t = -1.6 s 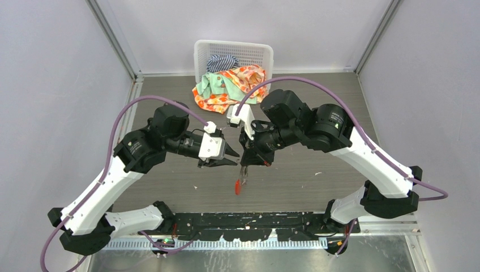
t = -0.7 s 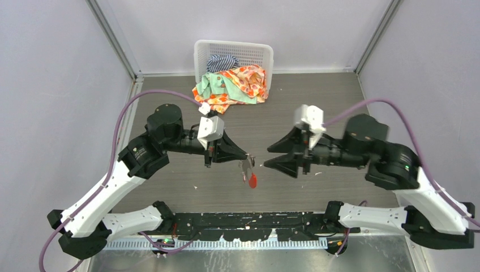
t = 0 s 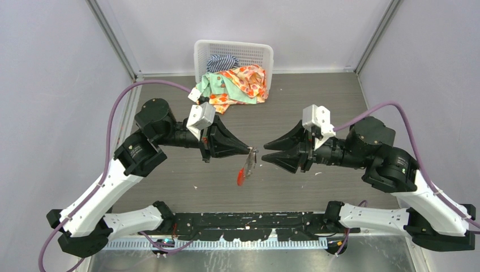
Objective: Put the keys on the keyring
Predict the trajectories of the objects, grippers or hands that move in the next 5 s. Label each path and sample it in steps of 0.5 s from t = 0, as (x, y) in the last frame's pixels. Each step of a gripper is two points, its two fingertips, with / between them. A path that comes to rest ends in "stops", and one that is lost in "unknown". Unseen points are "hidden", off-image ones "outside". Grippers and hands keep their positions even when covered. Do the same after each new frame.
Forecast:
metal keyring holder with red handle: (246, 167) (247, 168) (247, 169) (242, 170) (246, 168) (250, 172) (247, 174) (242, 177) (242, 175) (244, 171) (250, 170)
key with black tag: (255, 157) (252, 158) (250, 159) (252, 164) (250, 160) (248, 163) (247, 165) (245, 168) (248, 169) (250, 169) (255, 163)
robot's left gripper: (249, 149)/(249, 150) (246, 151)/(246, 152) (246, 151)/(246, 152) (246, 151)/(246, 151) (246, 150)/(246, 151) (243, 150)/(243, 156) (239, 148)/(237, 160) (237, 150)/(236, 162) (240, 159)/(239, 163) (243, 157)/(243, 158) (249, 152)/(248, 153)
robot's right gripper: (260, 155)/(262, 146) (253, 155)/(253, 155) (251, 158)/(251, 157) (258, 158)/(259, 146) (249, 154)/(250, 144) (246, 154)/(246, 154) (242, 157)/(242, 157) (242, 161)/(242, 161) (242, 162)/(242, 162) (246, 162)/(247, 157) (265, 154)/(267, 144)

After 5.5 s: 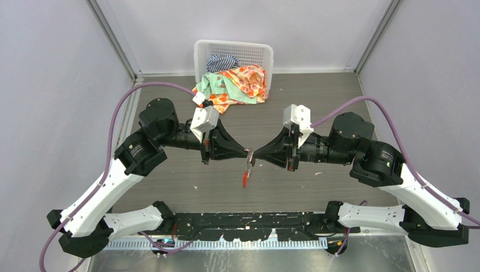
metal keyring holder with red handle: (247, 169) (246, 170) (245, 171) (243, 168) (243, 171) (242, 176) (240, 178) (236, 178) (237, 174) (241, 166) (245, 165)
key with red tag: (247, 176) (250, 179) (253, 183) (243, 174) (244, 177) (236, 181) (236, 183) (241, 184) (242, 181) (242, 173) (250, 172)
key with black tag: (253, 160) (252, 160) (251, 161) (249, 160) (249, 162) (245, 168) (243, 171) (243, 171) (243, 166) (245, 158) (247, 155)
robot's left gripper: (248, 153)/(248, 154) (247, 153)/(247, 153) (245, 151)/(245, 152) (245, 151)/(244, 152) (243, 148)/(243, 156) (239, 154)/(239, 160) (238, 159)/(237, 163) (238, 162)/(237, 163) (241, 151)/(241, 152) (243, 147)/(243, 148) (243, 147)/(243, 147)
robot's right gripper: (254, 153)/(254, 152) (251, 156)/(251, 156) (253, 158)/(255, 146) (247, 151)/(248, 142) (245, 151)/(245, 151) (240, 161)/(240, 161) (239, 162)/(239, 162) (237, 164)/(237, 163) (257, 158)/(261, 148) (246, 161)/(249, 152) (246, 154)/(246, 154)

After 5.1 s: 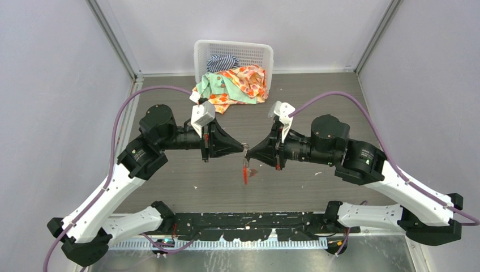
metal keyring holder with red handle: (245, 165) (243, 158) (240, 146) (240, 147) (246, 145) (248, 142) (252, 139) (253, 143) stops
key with red tag: (252, 172) (241, 167) (235, 156) (233, 162) (235, 165) (229, 155) stops
key with black tag: (247, 156) (246, 149) (243, 138) hidden hidden hidden hidden (269, 140) stops
robot's left gripper: (243, 147)/(243, 148) (241, 143)/(241, 144) (238, 130)/(239, 130) (236, 126)/(240, 134) (210, 110)/(227, 130) (173, 126)/(193, 137) (170, 139)/(190, 148) (169, 135)/(189, 142) (165, 136)/(184, 139) (171, 142)/(189, 144) (170, 136)/(188, 138)
robot's right gripper: (248, 152)/(248, 152) (249, 161)/(260, 138) (235, 161)/(251, 140) (242, 145)/(243, 144) (260, 140)/(261, 139) (248, 142)/(249, 142) (252, 141)/(253, 141) (254, 140)/(271, 145) (313, 108)/(335, 117) (326, 130)/(346, 139) (321, 128)/(341, 136)

